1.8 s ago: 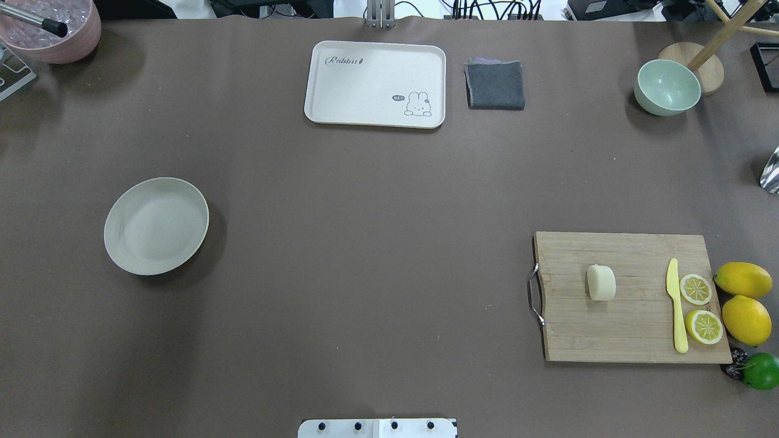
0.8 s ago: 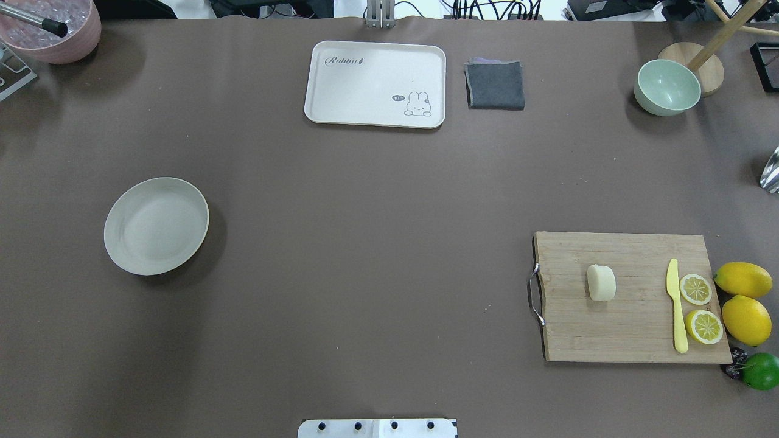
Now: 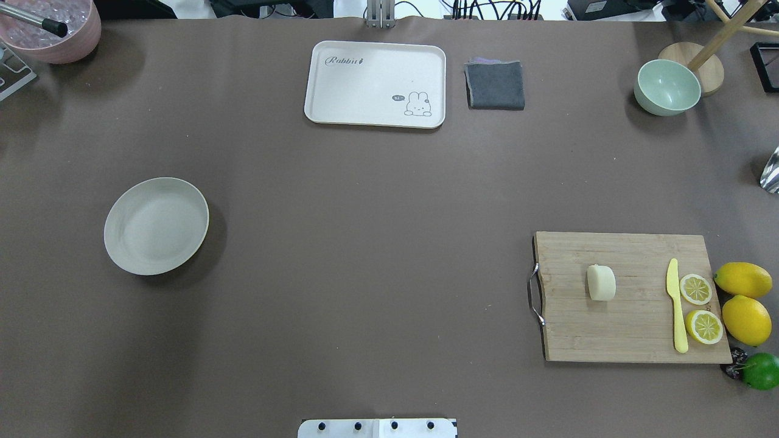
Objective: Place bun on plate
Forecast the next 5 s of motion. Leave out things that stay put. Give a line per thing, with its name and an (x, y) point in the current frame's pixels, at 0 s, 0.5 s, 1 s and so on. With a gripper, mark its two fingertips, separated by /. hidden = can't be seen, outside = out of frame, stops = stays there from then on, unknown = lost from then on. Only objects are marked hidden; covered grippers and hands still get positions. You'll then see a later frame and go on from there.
round cream plate: (156, 226) (156, 226) (156, 226) (156, 226) (156, 226) (156, 226) (156, 226) (156, 226) (156, 226) (160, 227) (171, 225)
robot's left gripper: outside outside outside outside outside outside (6, 227)/(43, 231) (74, 228)/(106, 229) (88, 227)/(116, 228) (111, 227)/(117, 227) (120, 226)/(122, 226)
robot's right gripper: outside outside outside outside outside outside outside outside outside outside (751, 205)/outside

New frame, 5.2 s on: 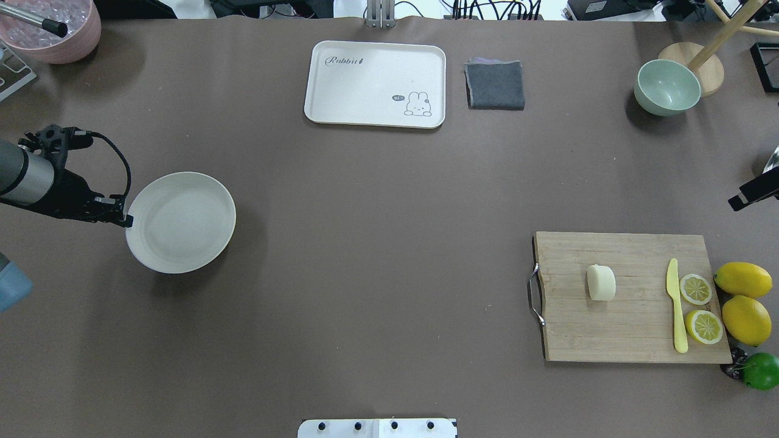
round cream plate: (180, 223) (258, 205) (335, 207) (374, 225) (385, 235) (384, 241) stops
white steamed bun: (601, 282) (601, 282) (601, 282) (601, 282) (601, 282) (601, 282) (588, 280) (535, 262) (462, 242) (411, 248) (382, 257)
robot's left gripper: (127, 222)/(129, 222) (198, 210)/(200, 209) (278, 215)/(280, 214) (321, 235)/(323, 235) (330, 245)/(331, 245) (330, 249)/(332, 249) (318, 252)/(344, 247) (300, 239)/(337, 230) (222, 232)/(261, 226) (139, 235)/(183, 232) (106, 243)/(149, 242)
robot's right gripper: (734, 206)/(773, 195) (667, 221)/(707, 213) (596, 248)/(638, 239) (583, 270)/(623, 259) (581, 278)/(618, 271) (585, 284)/(610, 279) (589, 283)/(594, 282) (529, 262)/(533, 262) (447, 231)/(451, 231) (383, 243)/(388, 243) (368, 259)/(389, 257)

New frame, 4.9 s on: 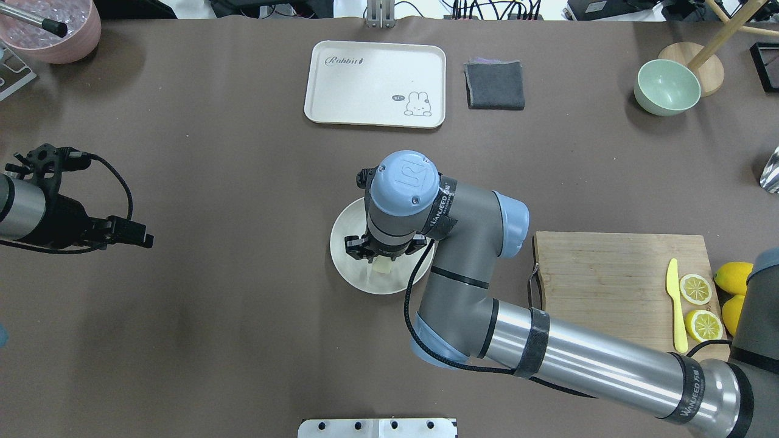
robot's left gripper: (107, 243)/(149, 242) (108, 243)/(150, 242) (104, 238)/(146, 237) (0, 217)/(45, 224) outside outside outside outside outside outside outside
robot's right gripper: (370, 258)/(389, 256) (364, 258)/(392, 256) (370, 236)/(416, 234) (467, 204)/(515, 200) (641, 186)/(683, 172) outside outside stops

